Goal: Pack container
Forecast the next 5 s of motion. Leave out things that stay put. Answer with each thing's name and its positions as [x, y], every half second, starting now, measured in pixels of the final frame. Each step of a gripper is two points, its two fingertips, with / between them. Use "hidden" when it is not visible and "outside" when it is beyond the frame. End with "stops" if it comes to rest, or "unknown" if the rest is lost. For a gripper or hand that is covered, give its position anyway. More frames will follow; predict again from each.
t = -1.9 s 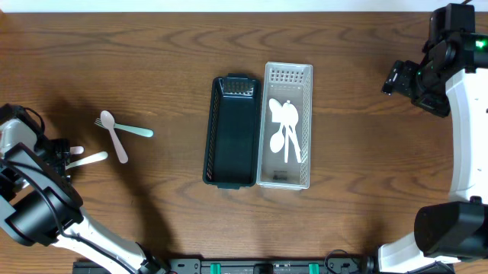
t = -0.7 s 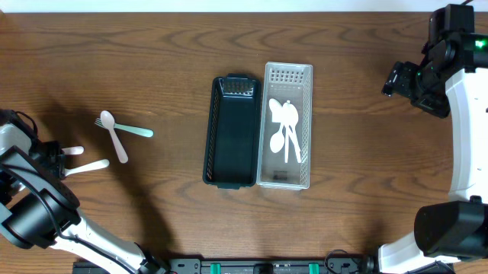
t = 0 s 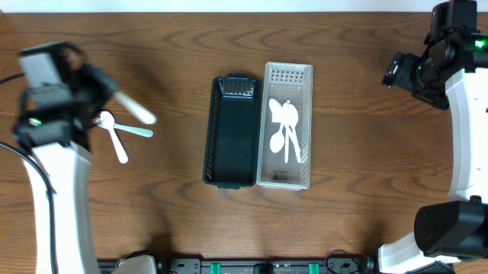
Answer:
white plastic fork: [127, 101] [222, 113] [226, 136] [230, 140] stops
pale pink plastic fork: hidden [53, 153] [53, 153] [53, 153] [53, 153] [53, 153] [53, 153] [53, 153] [53, 153] [56, 150] [105, 89]
robot's left gripper: [105, 83]/[111, 77] [219, 88]/[227, 89] [228, 115]/[235, 117] [217, 119]/[239, 125] [81, 62]/[119, 52] [19, 142]/[28, 113] [44, 154]/[49, 128] [51, 159]/[55, 135] [53, 155]/[53, 150] [57, 154]/[57, 152] [91, 70]/[93, 68]
robot's right gripper: [389, 81]/[425, 97] [388, 81]/[426, 95] [388, 83]/[426, 97] [388, 83]/[426, 97] [388, 84]/[426, 98] [388, 87]/[425, 101] [388, 89]/[425, 105] stops

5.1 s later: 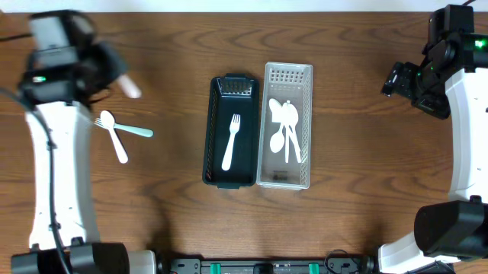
pale pink plastic fork: [117, 74] [217, 91] [221, 117] [219, 124] [217, 128] stops
pale pink plastic spoon: [114, 136] [114, 136] [114, 136] [114, 136] [114, 136] [114, 136] [114, 136] [113, 137] [112, 139] [110, 138] [122, 119]
robot's left gripper: [118, 64]/[120, 63] [216, 88]/[218, 88] [220, 114]/[222, 114] [211, 117]/[230, 118] [193, 96]/[213, 99] [101, 99]/[135, 89] [80, 143]/[108, 123] [91, 147]/[117, 130] [99, 148]/[121, 133] [111, 142]/[112, 140] [104, 97]/[105, 96]
robot's right gripper: [388, 93]/[424, 109] [387, 95]/[425, 111] [387, 95]/[425, 110] [387, 96]/[426, 110] [392, 91]/[432, 104] stops

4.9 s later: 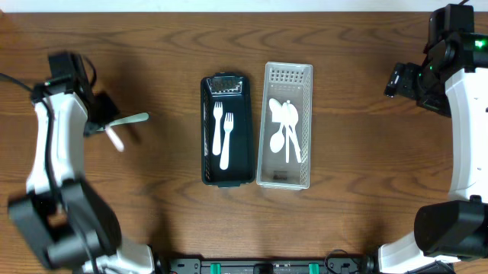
pale pink plastic spoon: [107, 127] [185, 88] [227, 126] [232, 132] [237, 137] stops
robot's left gripper: [103, 119]/[105, 118] [188, 79]/[190, 79] [227, 121]/[228, 121] [215, 127]/[229, 131] [145, 54]/[167, 50] [96, 78]/[109, 66] [109, 116]/[110, 100] [115, 133]/[114, 116] [116, 137]/[113, 120] [115, 135]/[113, 125] [114, 132]/[114, 130]
robot's right gripper: [392, 93]/[432, 107] [393, 90]/[432, 105] [392, 95]/[433, 108] [392, 96]/[433, 108] [392, 96]/[433, 108] [391, 97]/[432, 110] [391, 101]/[431, 117] stops

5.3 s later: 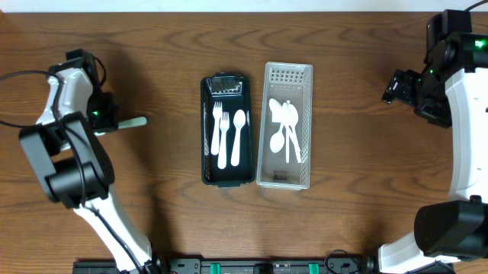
mint green plastic fork: [117, 126] [136, 99] [192, 98] [213, 113] [217, 123] [218, 126] stops
clear basket of white spoons: [285, 126] [285, 126] [285, 126] [285, 126] [285, 126] [285, 126] [283, 126] [278, 126] stops
robot's left gripper: [110, 129]/[110, 127] [119, 75]/[120, 73] [203, 81]/[205, 81] [215, 110]/[217, 110] [212, 113]/[223, 116] [205, 89]/[222, 92] [142, 81]/[161, 78] [130, 83]/[148, 77] [116, 57]/[159, 49] [106, 67]/[153, 61] [85, 138]/[135, 126]
robot's right gripper: [390, 102]/[429, 120] [389, 97]/[429, 115] [389, 96]/[429, 111] [389, 96]/[429, 111] [389, 96]/[429, 111] [370, 86]/[406, 95] [325, 101]/[355, 106] [296, 108]/[324, 110] [349, 63]/[387, 65] [433, 53]/[481, 66] [408, 135]/[461, 146]

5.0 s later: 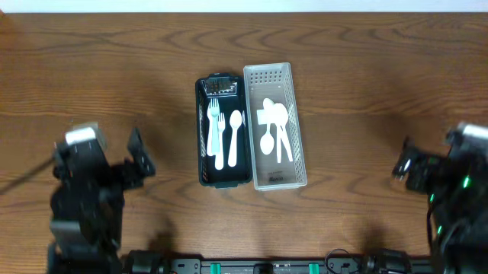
robot's left gripper: [86, 144]/[135, 132] [83, 187]/[129, 170] [86, 197]/[132, 182] [86, 197]/[132, 182] [86, 198]/[132, 182] [86, 198]/[132, 182] [86, 198]/[132, 182] [85, 199]/[131, 183] [108, 171]/[153, 164] [147, 154]/[186, 159] [150, 154]/[188, 160]
robot's right gripper: [406, 140]/[458, 151] [387, 190]/[435, 199] [387, 190]/[435, 199] [388, 200]/[438, 207] [364, 147]/[413, 142] [351, 154]/[394, 149] stops

